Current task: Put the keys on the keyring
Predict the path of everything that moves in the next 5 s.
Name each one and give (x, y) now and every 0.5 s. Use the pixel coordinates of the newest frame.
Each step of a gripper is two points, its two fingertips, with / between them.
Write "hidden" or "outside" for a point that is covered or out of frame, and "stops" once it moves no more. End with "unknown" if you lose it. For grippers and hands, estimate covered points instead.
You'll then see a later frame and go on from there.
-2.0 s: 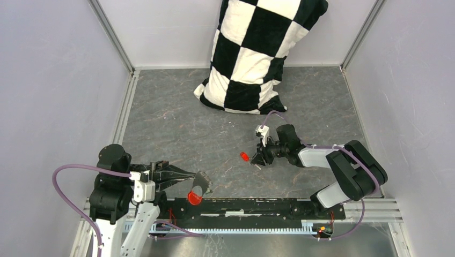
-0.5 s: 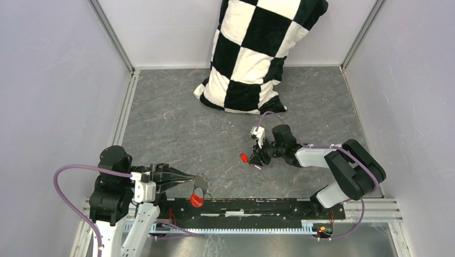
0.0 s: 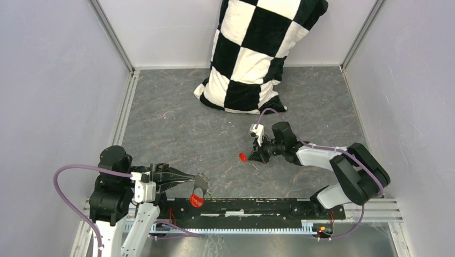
metal keyring holder with red grip: (200, 190) (200, 190) (200, 187) (199, 189) (201, 185) (205, 181) stops
key with red tag: (247, 159) (235, 163) (212, 169) (206, 170) (207, 171) (208, 169) (208, 172) (205, 174) (205, 174) (204, 174) (209, 175)
key with green tag: (209, 194) (209, 194) (210, 187) (209, 190) (212, 188) (214, 184) hidden hidden hidden hidden hidden
robot's left gripper: (196, 178)/(196, 178) (196, 178)/(196, 178) (197, 175)/(197, 175) (196, 177)/(196, 177) (199, 173)/(199, 173) (202, 170)/(202, 170) stops
robot's right gripper: (248, 158)/(248, 158) (236, 156)/(236, 156) (215, 163)/(215, 163) (207, 173)/(207, 173) (208, 170)/(208, 170) (206, 168)/(206, 168) (205, 169)/(205, 169) (203, 171)/(203, 171) (203, 171)/(203, 171) (202, 172)/(202, 172) (199, 171)/(199, 171)

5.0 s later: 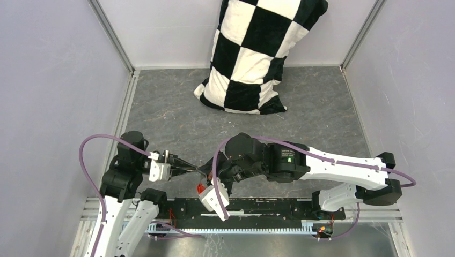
metal keyring holder with red grip: (203, 182) (202, 181) hidden (193, 177) hidden (198, 183) (201, 184) (202, 184) (200, 185) (199, 187) (200, 189)
robot's right gripper: (198, 171)/(198, 171) (196, 171)/(196, 171) (190, 170)/(188, 167) (190, 170)/(185, 163) (195, 167)/(189, 158) (191, 166)/(185, 158) (190, 163)/(183, 153) (191, 165)/(183, 154) (193, 169)/(183, 154) stops

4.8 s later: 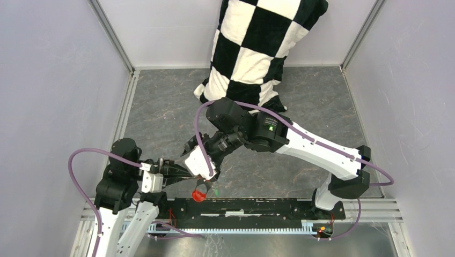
key with red tag: (207, 180) (204, 180) (203, 178) (204, 177) (204, 171) (204, 169) (204, 169) stops
robot's right gripper: (194, 173)/(182, 156) (194, 172)/(181, 154) (192, 169)/(180, 150) (193, 151)/(188, 132) (216, 171)/(213, 153) (204, 181)/(201, 166) (200, 178)/(198, 164) (205, 171)/(204, 157) (204, 183)/(201, 170) (199, 181)/(197, 169) (196, 176)/(195, 170)

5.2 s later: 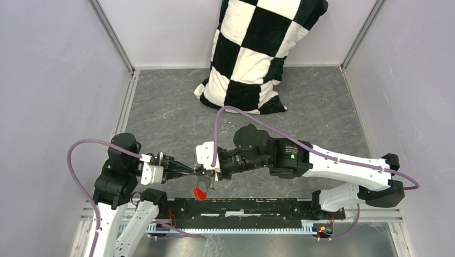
metal keyring holder with red grip: (203, 185) (203, 187) (205, 190) (211, 194) (208, 195) (205, 196) (204, 189) (203, 182) (203, 181) (202, 186) (200, 189)
key with red tag: (200, 171) (200, 173) (205, 180) (208, 183) (204, 182) (200, 181) (194, 177) (188, 171) (192, 175) stops
key with green tag: (212, 188) (213, 193) (208, 191) (213, 195) (206, 203) (199, 210) (206, 200) (206, 186) (207, 183) (207, 192) (202, 209)
robot's left gripper: (200, 173)/(200, 173) (200, 173)/(200, 174) (196, 169)/(196, 180) (195, 163)/(195, 179) (196, 175)/(194, 190) (196, 174)/(195, 186) (195, 175)/(195, 184) (194, 179)/(194, 183) (194, 173)/(194, 181) (193, 170)/(194, 176) (193, 174)/(193, 174)
robot's right gripper: (195, 173)/(195, 171) (194, 172)/(194, 172) (201, 178)/(201, 178) (198, 186)/(198, 186) (197, 183)/(197, 183) (195, 182)/(195, 182) (196, 176)/(196, 176) (198, 169)/(198, 169) stops

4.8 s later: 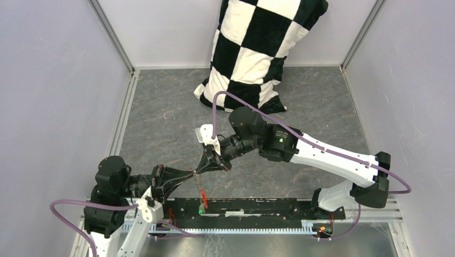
metal keyring holder with red grip: (200, 190) (200, 189) (201, 185) (202, 180) (203, 178) (201, 174) (202, 177) (200, 176) (199, 174) stops
key with red tag: (193, 172) (193, 171) (194, 171) (195, 172) (195, 168) (194, 163) stops
key with green tag: (202, 209) (204, 210) (205, 199) (207, 185) (206, 183) (202, 178) (212, 185) (209, 181) (207, 177) (207, 176) (204, 175)
robot's left gripper: (193, 174)/(193, 174) (193, 174)/(193, 174) (193, 173)/(193, 173) (194, 173)/(194, 176) (193, 165)/(194, 167) (197, 159)/(197, 163) (197, 160)/(197, 163) (197, 159)/(198, 161) stops
robot's right gripper: (196, 171)/(196, 171) (197, 171)/(197, 171) (198, 167)/(198, 167) (197, 163)/(197, 163) (200, 161)/(200, 161) (199, 158)/(199, 158) (197, 160)/(197, 160) (199, 161)/(199, 161) (198, 162)/(199, 155) (196, 157)/(196, 146) (196, 158)/(196, 152)

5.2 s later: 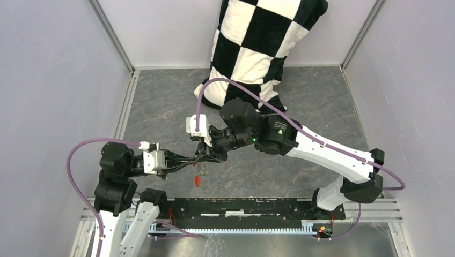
key with green tag: (203, 173) (203, 175) (203, 177) (204, 177) (205, 175) (214, 175) (217, 176) (202, 175) (206, 175) (207, 175) (202, 174)
robot's right gripper: (196, 160)/(196, 155) (197, 159)/(197, 159) (197, 160)/(197, 160) (196, 159)/(196, 159) (201, 154)/(201, 154) (202, 151)/(202, 151) (200, 155)/(200, 155) stops

